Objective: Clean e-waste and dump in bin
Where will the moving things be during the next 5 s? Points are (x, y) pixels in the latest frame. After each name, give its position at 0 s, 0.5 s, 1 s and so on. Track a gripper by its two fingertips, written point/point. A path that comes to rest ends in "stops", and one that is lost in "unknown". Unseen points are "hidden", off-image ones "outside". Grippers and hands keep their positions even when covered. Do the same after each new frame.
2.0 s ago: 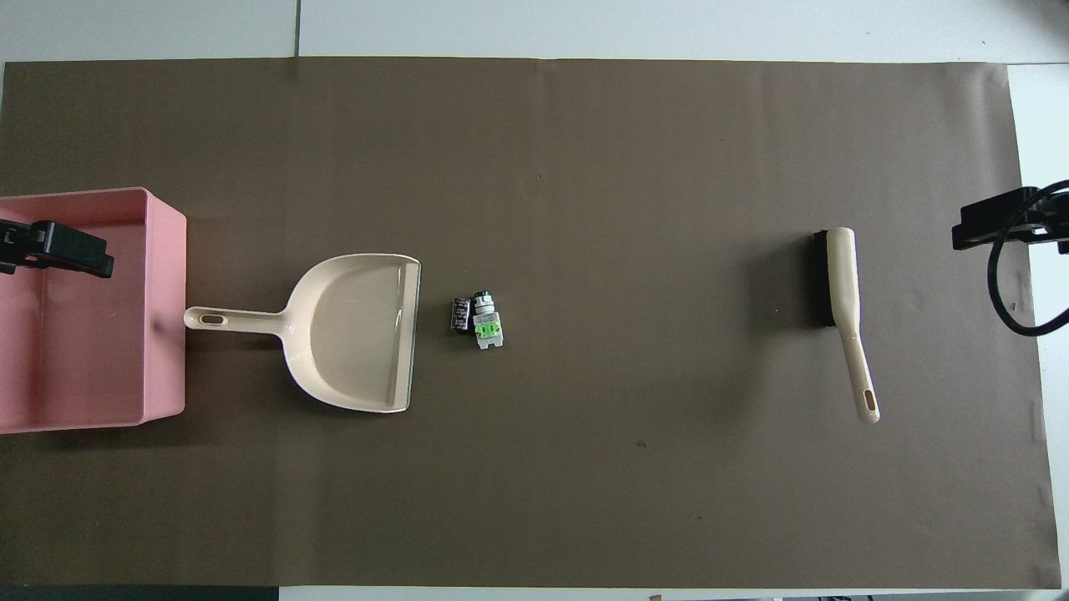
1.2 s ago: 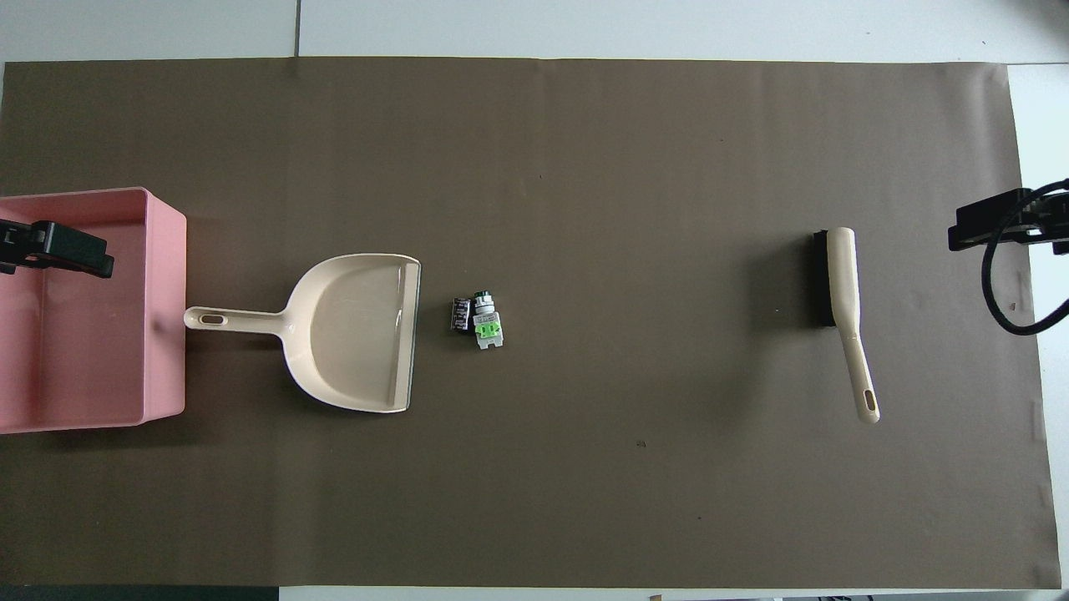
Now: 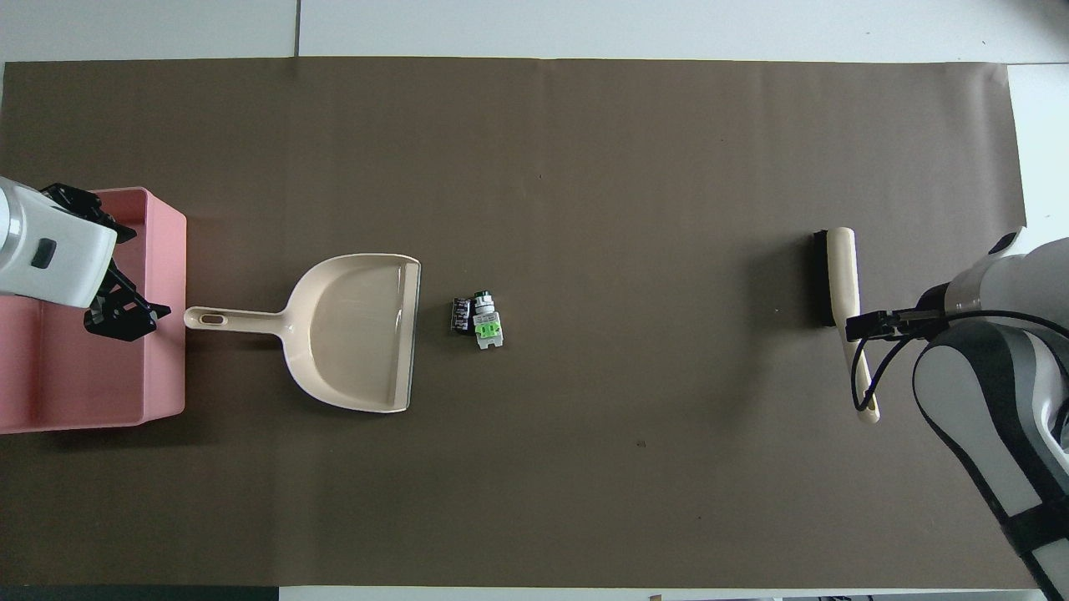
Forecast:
beige dustpan: (334, 331) (334, 331) (334, 331) (334, 331) (330, 325) (320, 314) (332, 314) (348, 317) (354, 317) stops
beige hand brush with black bristles: (845, 314) (845, 314) (845, 314) (845, 314) (828, 308) (790, 294) (700, 315) (612, 336) (544, 338) (520, 352) (491, 365)
robot's left gripper: (154, 308)/(123, 236) (214, 319)/(203, 250) (241, 343)/(240, 281) (248, 352)/(248, 292) (256, 334)/(255, 306) (242, 326)/(241, 304) (248, 315)/(249, 292) (273, 320)/(274, 298) stops
robot's right gripper: (914, 331)/(851, 333) (885, 356)/(827, 354) (875, 356)/(832, 355) (858, 356)/(842, 356) (858, 355)/(842, 354) (825, 330)/(806, 329) (706, 364)/(687, 362) (613, 385)/(595, 383) (553, 384)/(535, 383) (535, 388)/(518, 388) (506, 408)/(489, 409)

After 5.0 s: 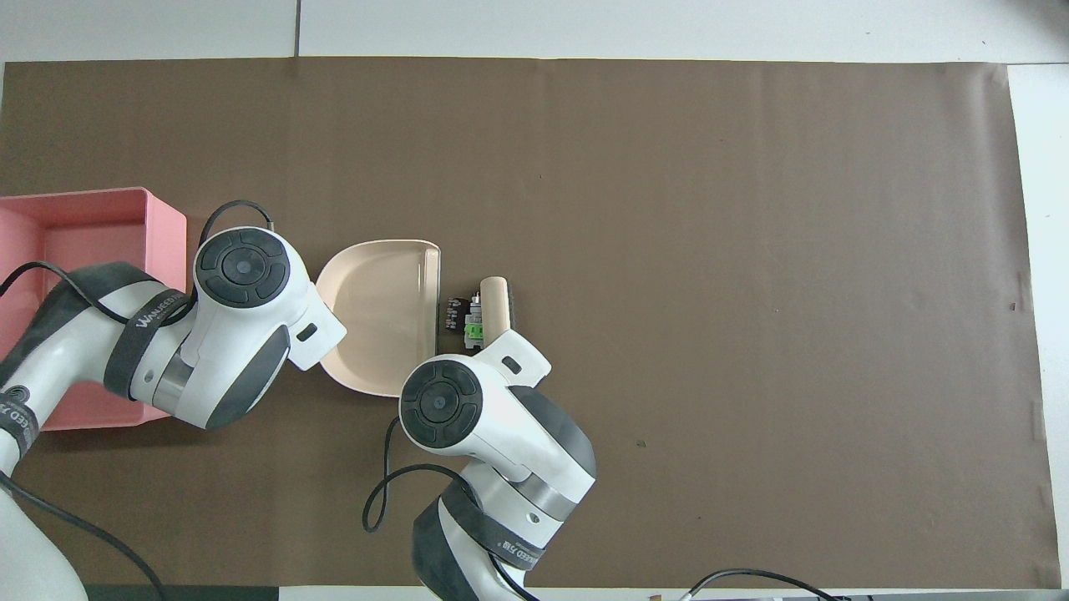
beige dustpan: (357, 317) (361, 317) (362, 314) (355, 304) (302, 287) (157, 256) (44, 263) (5, 284) (6, 297) (4, 298) (2, 287)
beige hand brush with black bristles: (496, 366) (430, 353) (399, 347) (465, 352) (701, 278) (856, 277) (876, 298) (864, 306) (857, 309) stops
small black capacitor: (454, 314) (375, 297) (355, 291) (344, 280) (290, 263) (145, 235) (53, 235) hidden (36, 321) (76, 367) (54, 373)
white and green push-button switch: (474, 322) (405, 325) hidden (389, 312) (337, 295) (197, 266) (71, 274) (17, 301) (59, 342) (124, 377) (124, 377)
robot's left gripper: (279, 321)/(280, 300) (284, 322)/(285, 300) (286, 319)/(286, 297) (281, 310)/(282, 289) (222, 299)/(223, 276) (67, 276)/(66, 249) outside outside outside outside outside
robot's right gripper: (510, 407)/(493, 408) (442, 399)/(425, 400) (405, 393)/(388, 394) (473, 397)/(453, 396) (714, 319)/(694, 316) (869, 320)/(850, 318) (893, 337)/(875, 336) (878, 346)/(861, 346) (873, 349)/(856, 349) (878, 349)/(848, 350) (894, 306)/(829, 307)

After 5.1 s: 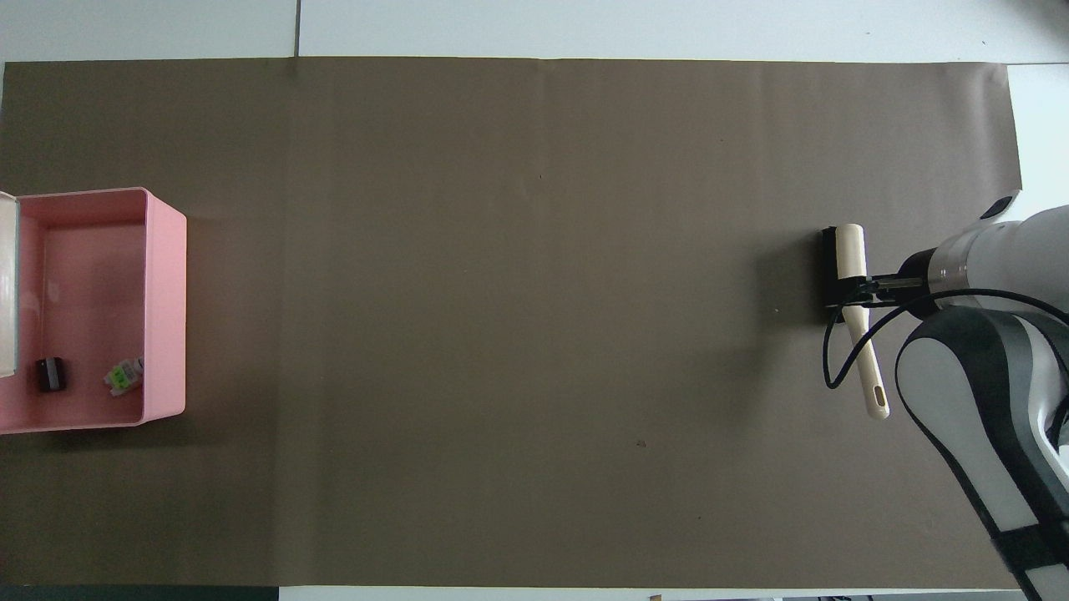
beige dustpan: (2, 285) (25, 270) (171, 287) (294, 311) (341, 318) stops
robot's left gripper: outside outside (67, 285)/(71, 258) (217, 311)/(219, 288) (261, 318)/(264, 297) (265, 320)/(267, 298) (256, 334)/(258, 294) (175, 357)/(135, 299) (163, 332)/(91, 306) (151, 267)/(69, 263) (88, 233)/outside
robot's right gripper: (896, 294)/(828, 295) (970, 234)/(883, 238) outside/(984, 218) (1046, 261)/(950, 244) (1054, 262)/(957, 245) (1052, 273)/(954, 256) (1051, 266)/(953, 249) (1057, 269)/(957, 252) (1052, 266)/(953, 250) stops

